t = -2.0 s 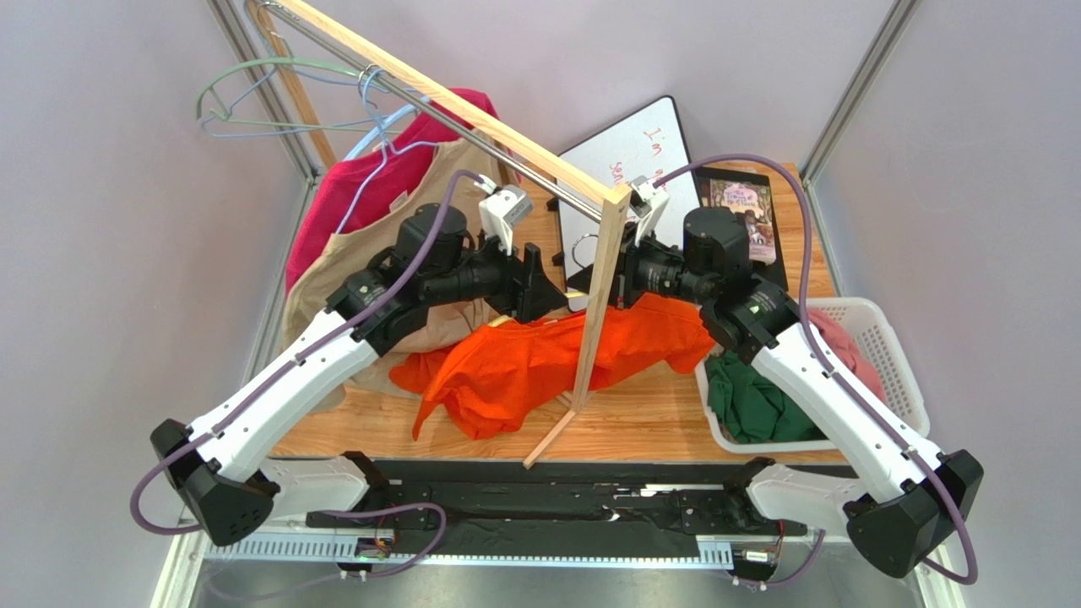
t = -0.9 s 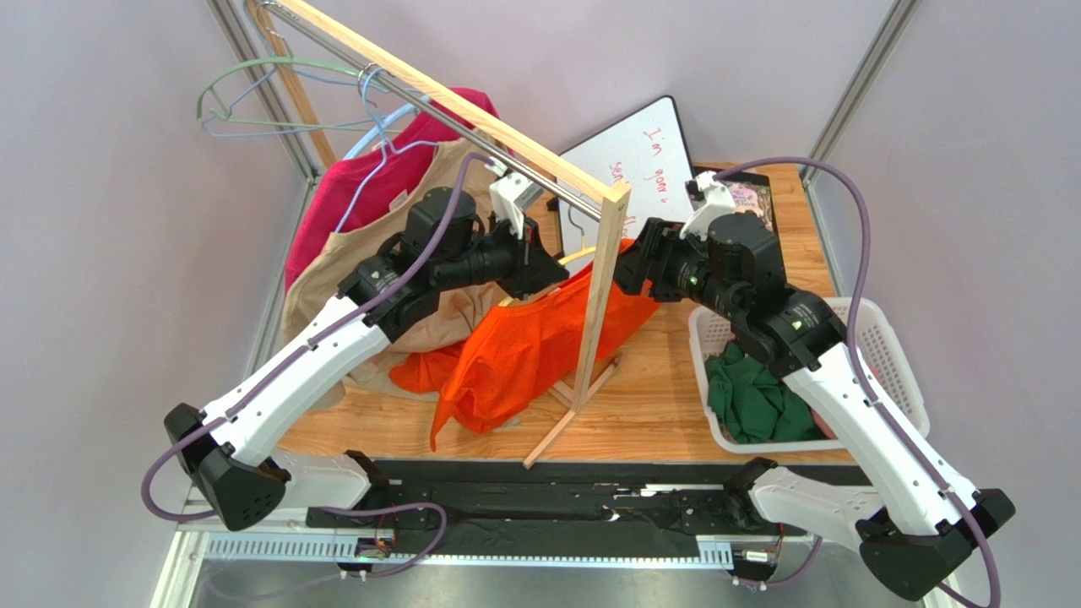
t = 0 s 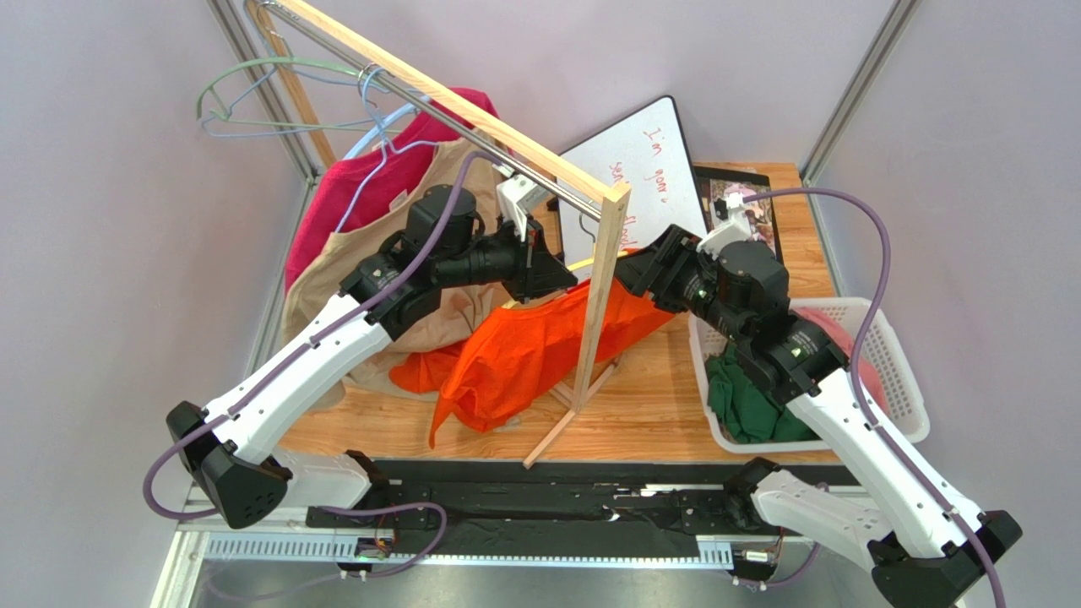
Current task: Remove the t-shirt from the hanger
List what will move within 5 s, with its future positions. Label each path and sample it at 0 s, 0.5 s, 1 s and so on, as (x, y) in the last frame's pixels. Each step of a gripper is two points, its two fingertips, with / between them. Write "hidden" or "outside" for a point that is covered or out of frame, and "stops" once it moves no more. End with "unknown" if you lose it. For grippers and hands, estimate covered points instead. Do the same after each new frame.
orange t-shirt: (534, 345) (534, 345) (527, 351) (529, 350) (536, 351) (540, 351) (546, 350) (548, 334) (546, 325) (546, 339) (547, 348)
yellow hanger: (579, 285) (579, 285) (579, 290) (582, 291) (588, 294) (592, 296) (593, 303) (597, 298) (597, 295) (593, 305) (594, 312)
robot's left gripper: (575, 279)/(575, 279) (577, 280)/(577, 280) (579, 283)/(579, 283) (578, 286)/(578, 286) (582, 287)/(582, 287) (580, 286)/(580, 286) (530, 275)/(551, 296) (442, 300)/(474, 325) (421, 311)/(459, 330) (494, 215)/(529, 246) (546, 247)/(564, 287)
robot's right gripper: (610, 263)/(634, 272) (622, 269)/(622, 269) (582, 279)/(582, 279) (614, 265)/(646, 262) (587, 245)/(600, 242) (588, 241)/(589, 241) (601, 249)/(601, 249) (619, 244)/(619, 244) (630, 253)/(630, 253) (610, 266)/(610, 266) (605, 270)/(605, 270)

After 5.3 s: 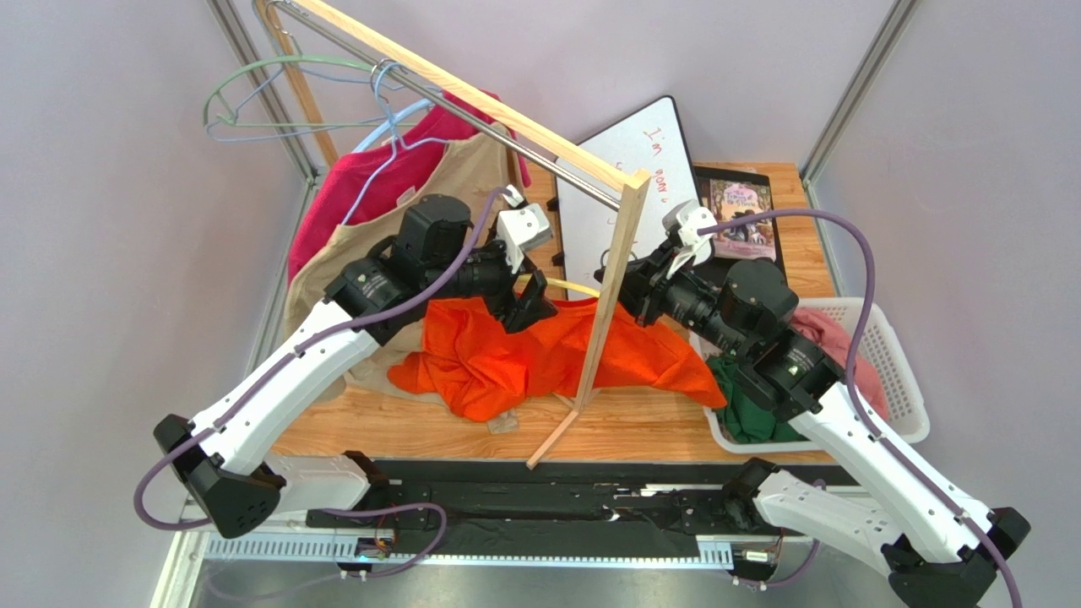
yellow hanger: (595, 316) (596, 314) (588, 304) (577, 298) (568, 293) (569, 291) (581, 285) (592, 279) (597, 275) (591, 275) (565, 302)
robot's left gripper: (538, 273)/(557, 310) (551, 304)/(551, 304) (541, 293)/(541, 293) (535, 292)/(535, 292) (537, 284)/(537, 284) (492, 274)/(528, 300) (452, 343)/(489, 359) (449, 361)/(449, 361) (408, 354)/(408, 354) (428, 358)/(449, 366) (435, 273)/(470, 293)
robot's right gripper: (598, 271)/(598, 271) (596, 264)/(596, 264) (591, 265)/(611, 256) (573, 246)/(592, 239) (565, 239)/(568, 238) (573, 241)/(573, 241) (591, 230)/(591, 230) (607, 224)/(607, 224) (645, 228)/(645, 228) (633, 227)/(633, 227) (571, 252)/(571, 252)

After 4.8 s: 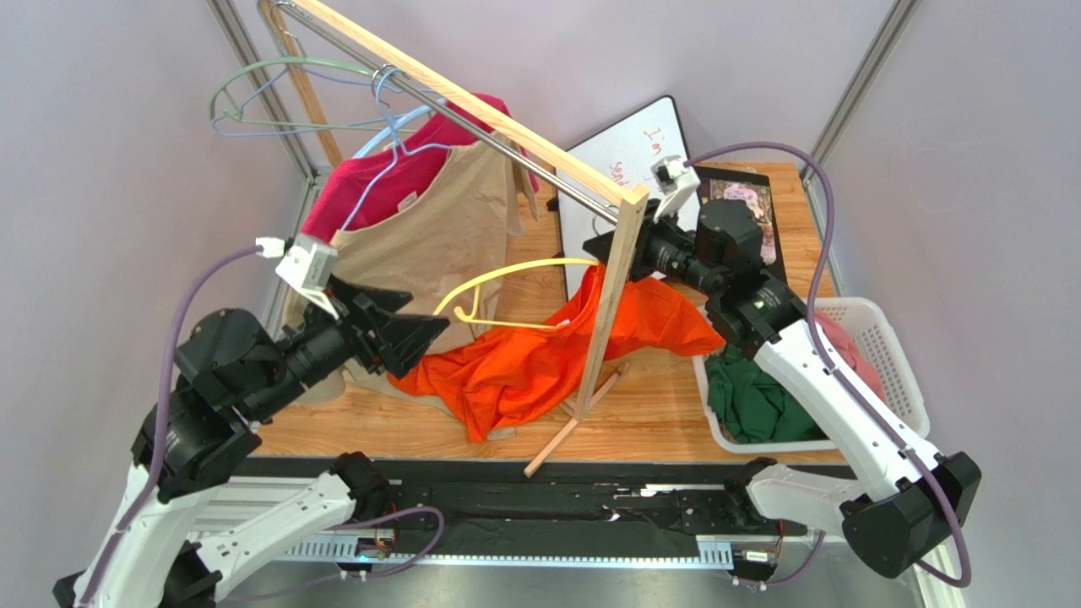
orange t-shirt: (557, 350) (549, 355) (537, 356) (511, 355) (507, 353) (509, 351) (512, 349) (515, 345) (514, 349) stops
yellow hanger: (571, 297) (552, 314) (527, 321) (467, 314) (465, 309) (477, 305) (453, 313) (382, 332) (245, 301) (219, 223) (270, 197)
robot's left gripper: (417, 295)/(450, 315) (479, 282)/(514, 302) (504, 318)/(504, 318) (432, 314)/(432, 314) (434, 306)/(434, 306) (453, 304)/(453, 304) (417, 317)/(417, 317) (324, 360)/(324, 360) (174, 374)/(174, 374) (160, 276)/(160, 276) (258, 211)/(258, 211)
robot's right gripper: (586, 244)/(586, 244) (559, 258)/(559, 258) (553, 259)/(557, 255) (556, 264)/(587, 247) (531, 294)/(557, 276) (536, 285)/(545, 282) (576, 273)/(576, 273) (598, 277)/(598, 277) (593, 282)/(605, 283) (591, 282)/(607, 283) (597, 278)/(613, 278)

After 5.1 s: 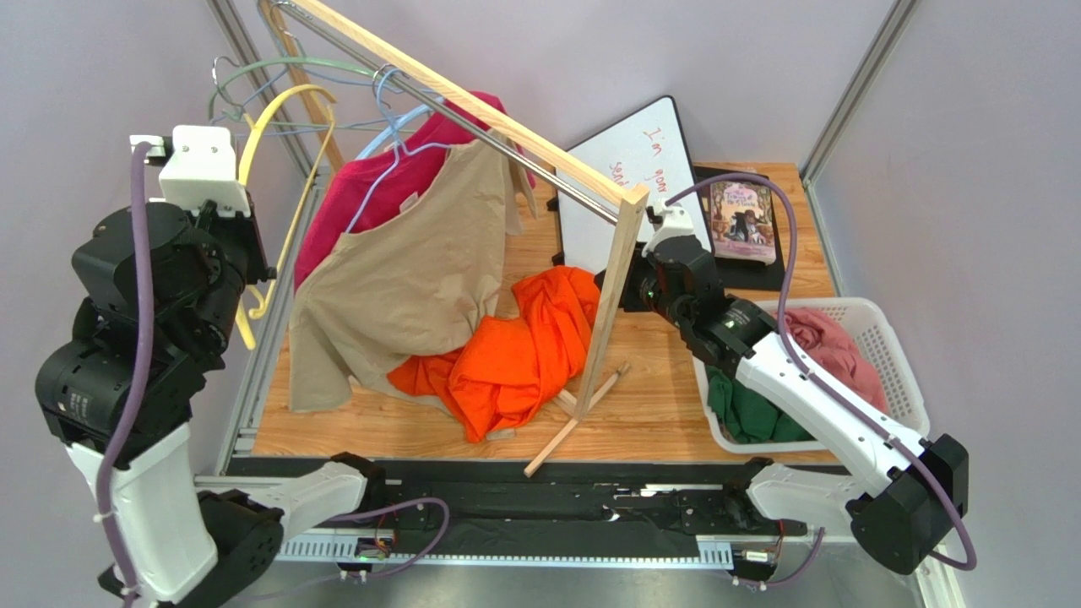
yellow hanger: (280, 194) (324, 162) (346, 140) (342, 164) (323, 175) (319, 186) (313, 200) (317, 217) (286, 235) (307, 236) (342, 232)
green hanger: (313, 96) (341, 90) (384, 66) (357, 86) (338, 79) (327, 87) (313, 96) (335, 145) (323, 153) (328, 165) (350, 177)
blue wire hanger: (306, 101) (324, 90) (314, 93) (313, 107) (305, 101) (293, 101) (293, 100) (340, 96) (309, 103) (295, 128) (324, 109)
beige t-shirt: (407, 275) (409, 275) (411, 275) (413, 275) (417, 275) (416, 275) (416, 275) (418, 275) (421, 275) (425, 275) (433, 273)
robot's left gripper: (252, 213)/(252, 213) (288, 187)/(288, 187) (308, 154)/(308, 154) (302, 200)/(302, 200) (289, 204)/(289, 204) (295, 238)/(295, 238) (280, 244)/(280, 244) (301, 245)/(301, 245) (262, 278)/(262, 278) (278, 282)/(278, 282) (336, 264)/(336, 264)
robot's right gripper: (598, 279)/(614, 279) (599, 283)/(615, 283) (598, 284)/(614, 283) (597, 284)/(613, 284) (596, 284)/(612, 284) (593, 286)/(609, 285) (593, 290)/(609, 289) (591, 290)/(607, 289) (590, 291)/(611, 291) (589, 242)/(621, 242) (588, 214)/(623, 212)

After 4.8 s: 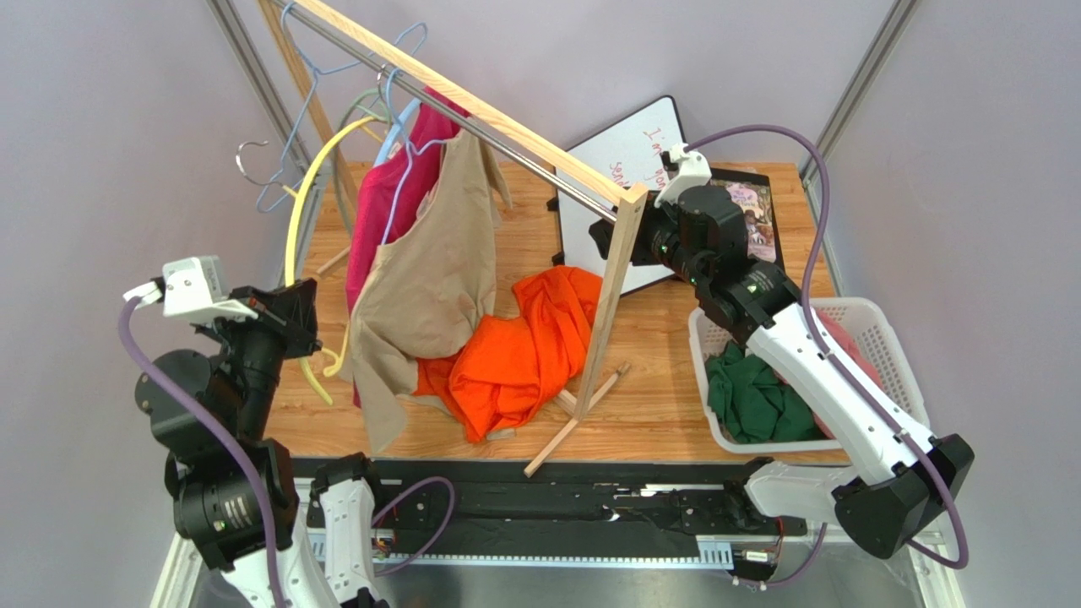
yellow hanger: (333, 240) (353, 222) (366, 208) (339, 209) (315, 271) (319, 304) (323, 324) (324, 325) (318, 303) (339, 249) (302, 254)
green hanger: (350, 177) hidden hidden hidden (341, 301) (346, 307) (350, 325) (351, 333) stops
blue wire hanger: (331, 106) (316, 112) (347, 98) (356, 94) (364, 95) (350, 107) (354, 93) (361, 96) (361, 96) (414, 58) (385, 65)
magenta t-shirt: (405, 203) (420, 190) (427, 179) stops
robot's left gripper: (307, 277)/(307, 277) (349, 251)/(349, 251) (357, 225)/(357, 225) (310, 239)/(310, 239) (285, 294)/(285, 294) (313, 319)/(313, 319) (310, 334)/(310, 334) (306, 341)/(306, 341) (284, 338)/(284, 338) (313, 259)/(313, 259) (272, 286)/(272, 286)
robot's right gripper: (593, 228)/(628, 227) (561, 193)/(593, 184) (551, 117)/(583, 115) (552, 141)/(585, 142) (570, 149)/(605, 150) (572, 168)/(606, 170) (577, 186)/(611, 190) (570, 200)/(605, 204) stops

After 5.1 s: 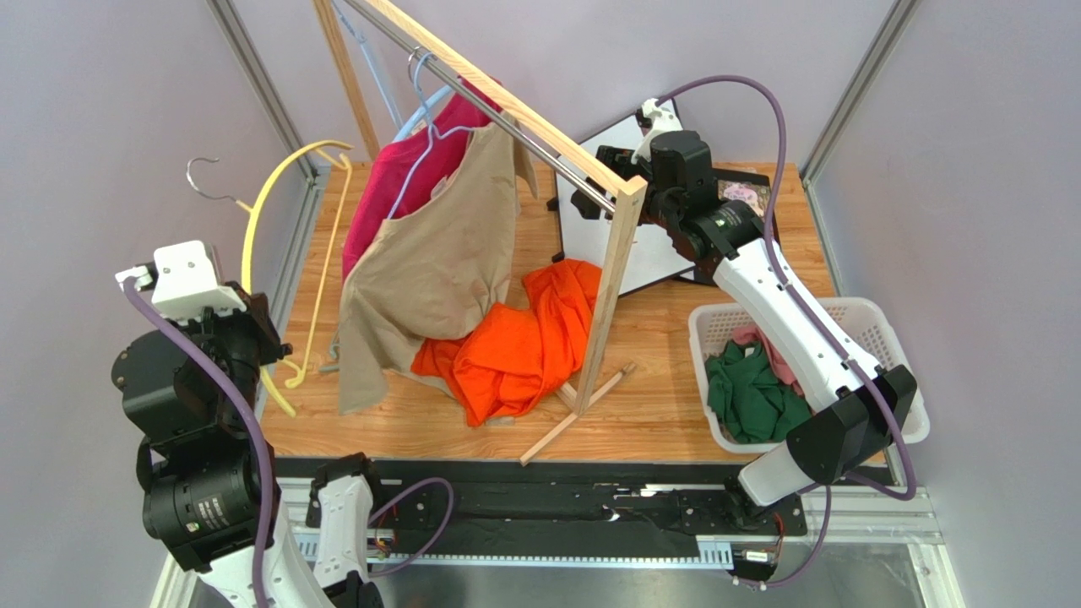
yellow hanger: (289, 260) (299, 233) (301, 212) (318, 219) (334, 225) (314, 203) (316, 169) (346, 137) (380, 115) (397, 105) (399, 111)
magenta t-shirt: (422, 179) (419, 176) (416, 177) (446, 160) (458, 154) (445, 159) (436, 162) (436, 162) (439, 160) (444, 157) (454, 152)
robot's left gripper: (259, 293)/(259, 293) (259, 297)/(259, 297) (260, 266)/(260, 266) (268, 277)/(268, 277) (330, 291)/(330, 291) (281, 299)/(281, 299) (289, 217)/(289, 217) (307, 173)/(307, 173) (346, 148)/(346, 148) (365, 140)/(365, 140) (364, 145)/(364, 145)

